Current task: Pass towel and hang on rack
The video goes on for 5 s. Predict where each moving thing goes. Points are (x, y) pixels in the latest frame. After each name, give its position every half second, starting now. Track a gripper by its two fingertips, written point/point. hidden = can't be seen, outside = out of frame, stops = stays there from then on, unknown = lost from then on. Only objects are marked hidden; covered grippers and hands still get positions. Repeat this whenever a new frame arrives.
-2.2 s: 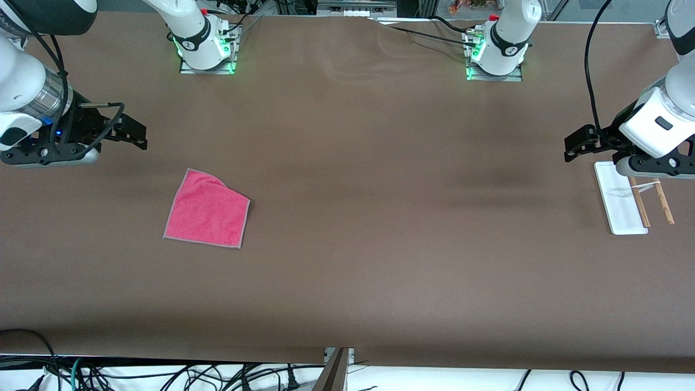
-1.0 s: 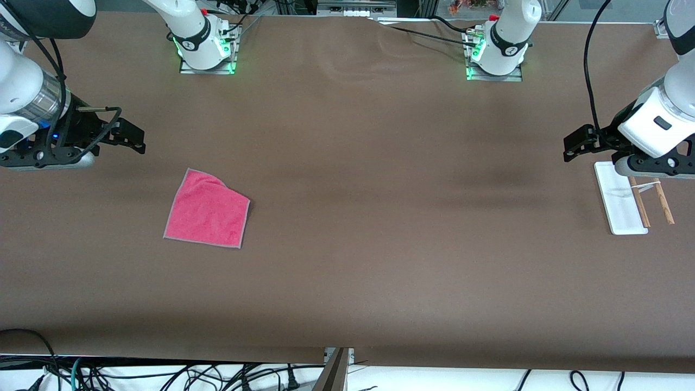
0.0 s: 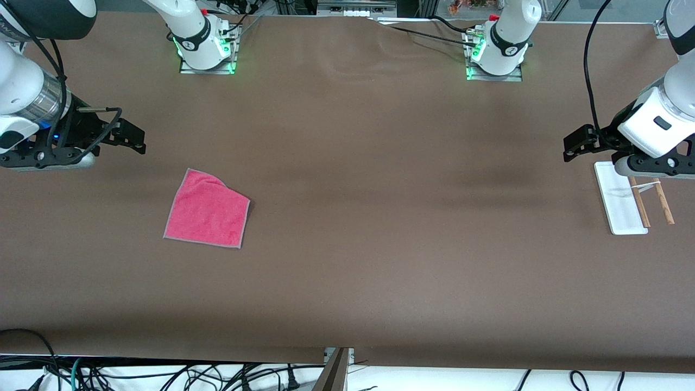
robot's right gripper: (101, 152)/(142, 151) (100, 153)/(142, 151) (99, 154)/(140, 153) (104, 156)/(145, 155) (151, 170)/(183, 170) (160, 167)/(189, 168) (169, 173)/(196, 174) (176, 175)/(198, 176) (182, 175)/(194, 176) (188, 176)/(189, 176) (185, 182)/(186, 182)

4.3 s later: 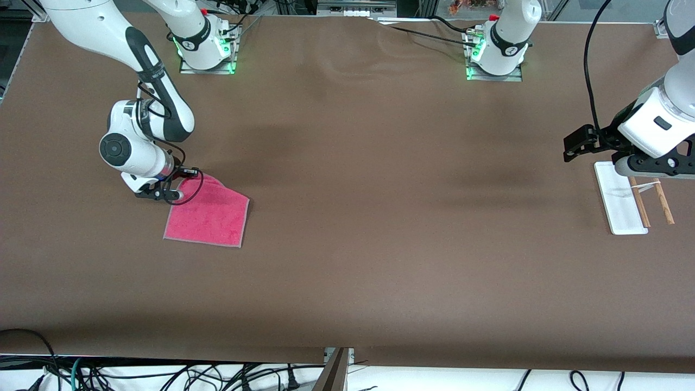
pink towel: (207, 212) (210, 207) (213, 203) (223, 195) (282, 171) (341, 157) (369, 155) (374, 149) stops
robot's left gripper: (566, 157)/(611, 159) (567, 157)/(612, 160) (550, 153)/(595, 157) (516, 159)/(556, 166) (486, 192)/(521, 199) (435, 195)/(468, 207) (425, 192)/(455, 210) (419, 171)/(439, 197) (415, 129)/(431, 160) (388, 113)/(403, 143) (373, 112)/(392, 139)
robot's right gripper: (185, 176)/(191, 176) (187, 179)/(187, 179) (181, 179)/(182, 179) (210, 165)/(210, 165) (270, 143)/(271, 144) (337, 128)/(337, 128) (374, 115)/(374, 115) (379, 111)/(380, 111) stops

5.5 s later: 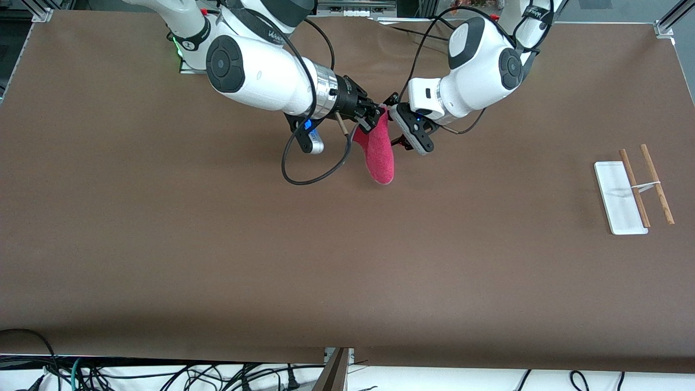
pink towel: (376, 147) (377, 149) (380, 149) (387, 150) (391, 155) (450, 210) (428, 183) (497, 219) (548, 209) (600, 200) (642, 192)
robot's left gripper: (375, 123)/(390, 143) (382, 140)/(383, 140) (386, 143)/(386, 144) (411, 163)/(411, 163) (423, 165)/(423, 165) (429, 164)/(430, 165) (458, 171)/(458, 172) (514, 188)/(514, 188) (604, 205)/(604, 205) (684, 195)/(684, 195) outside
robot's right gripper: (381, 112)/(381, 112) (381, 112)/(382, 112) (381, 111)/(382, 112) (383, 110)/(384, 110) (385, 109)/(385, 110) (369, 106)/(382, 130) (310, 134)/(337, 157) (238, 144)/(274, 155) (169, 150)/(210, 152) (120, 141)/(162, 138) (116, 138)/(159, 136)

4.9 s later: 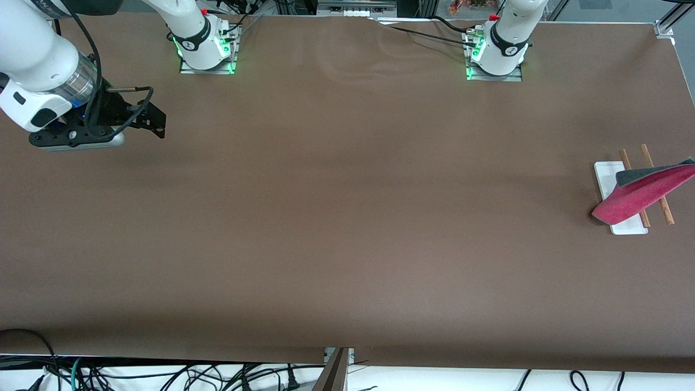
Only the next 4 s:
robot's left gripper: outside outside outside (690, 180)/outside outside (654, 179)/outside (607, 172)/(653, 185) (604, 164)/(651, 170) (581, 146)/(624, 148)
robot's right gripper: (118, 138)/(161, 135) (107, 140)/(149, 139) (102, 140)/(145, 139) (101, 142)/(144, 140) (97, 141)/(140, 140) (94, 137)/(137, 136) (100, 139)/(142, 138) (110, 150)/(152, 149) (105, 150)/(147, 149)

